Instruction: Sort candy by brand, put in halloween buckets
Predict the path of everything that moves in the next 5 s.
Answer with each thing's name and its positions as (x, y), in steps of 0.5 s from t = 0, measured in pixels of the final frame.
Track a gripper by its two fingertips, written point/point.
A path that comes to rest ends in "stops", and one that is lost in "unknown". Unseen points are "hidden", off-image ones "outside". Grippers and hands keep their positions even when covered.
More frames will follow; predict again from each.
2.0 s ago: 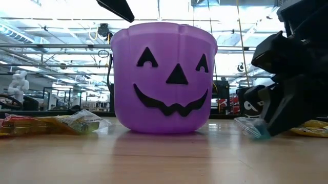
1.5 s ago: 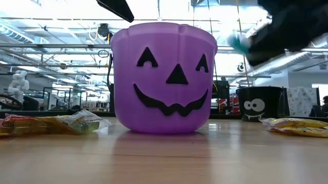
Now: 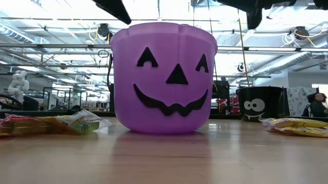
small yellow candy packet: hidden hidden hidden hidden hidden hidden hidden (56, 67) (92, 9) (110, 5) hidden
robot's left gripper: (130, 24)/(130, 23) (110, 37)/(109, 38) (82, 42)/(79, 41) (33, 80)/(19, 74) outside outside outside (50, 58)/(50, 58) outside outside (149, 17)/(149, 17)
robot's right gripper: outside (187, 23)/(187, 23) (183, 31)/(185, 35) (185, 13)/(186, 20) (187, 17)/(188, 23) (189, 23)/(190, 28) (190, 24)/(190, 29) (190, 24)/(190, 29) (188, 21)/(188, 23) (198, 7)/(200, 7) (213, 5)/(214, 7)

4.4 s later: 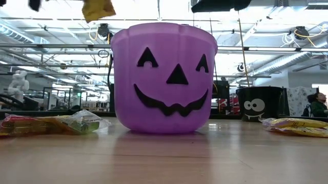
small yellow candy packet: (98, 7) (133, 2) hidden hidden hidden hidden hidden hidden hidden hidden hidden
green candy in clear wrapper: hidden hidden hidden hidden hidden hidden hidden hidden (294, 21) (249, 6) hidden
robot's left gripper: outside (144, 2)/(144, 2) (159, 59)/(160, 58) (157, 32)/(158, 26) (138, 31)/(138, 25) (132, 28)/(130, 20) stops
robot's right gripper: (193, 10)/(195, 9) (212, 3)/(213, 5) (213, 8)/(214, 9) (227, 32)/(226, 34) (287, 81)/(280, 85) outside outside outside outside (250, 4)/(251, 5) outside

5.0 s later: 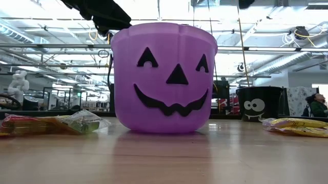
green candy in clear wrapper: hidden (215, 3) hidden (190, 11) hidden hidden hidden hidden hidden hidden hidden
robot's left gripper: (133, 28)/(130, 21) (132, 29)/(130, 21) (132, 29)/(130, 21) (132, 29)/(130, 22) (106, 44)/(104, 36) outside outside outside outside outside outside
robot's right gripper: outside outside outside (179, 20)/(179, 26) (179, 13)/(180, 23) (183, 18)/(182, 27) (183, 18)/(182, 27) (183, 20)/(183, 28) (184, 19)/(183, 28) (184, 19)/(183, 28) (182, 13)/(180, 21)

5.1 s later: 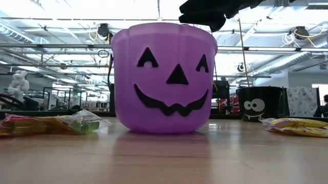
robot's right gripper: (181, 11)/(180, 20) outside/(176, 7) outside outside outside outside (219, 14)/(219, 14) (247, 76)/(247, 76) (251, 80)/(256, 78) (261, 52)/(261, 59) outside

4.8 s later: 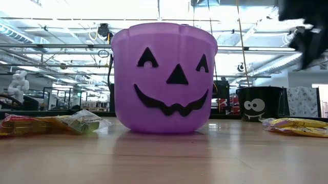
yellow and red candy packet: (306, 130) (306, 130) (306, 130) (306, 130) (306, 130) (306, 130) (308, 128) (309, 128) (306, 128) (304, 116) (262, 42)
yellow and purple candy packet: (296, 124) (296, 124) (296, 123) (295, 124) (294, 123) (293, 122) (265, 126) (258, 127) (256, 126) (256, 126) (258, 128)
robot's right gripper: (317, 61)/(305, 70) outside outside outside outside outside outside outside/(324, 118) (322, 134)/(309, 130) (318, 129)/(317, 129) (253, 11)/(253, 11)

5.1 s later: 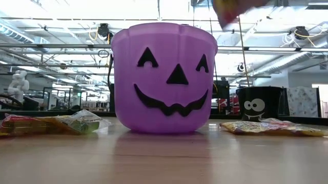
yellow and red candy packet: (235, 5) (205, 2) (196, 1) (192, 8) (180, 28) hidden hidden hidden hidden hidden hidden
robot's left gripper: outside outside outside outside outside outside outside (137, 5)/outside (69, 25)/(48, 4) (62, 91)/(50, 96) (66, 119)/(57, 126)
robot's right gripper: outside outside outside outside (176, 37)/(176, 37) (172, 55)/(174, 58) (217, 37)/(215, 44) (295, 81)/(287, 86) outside outside/(327, 106) outside/(324, 104)

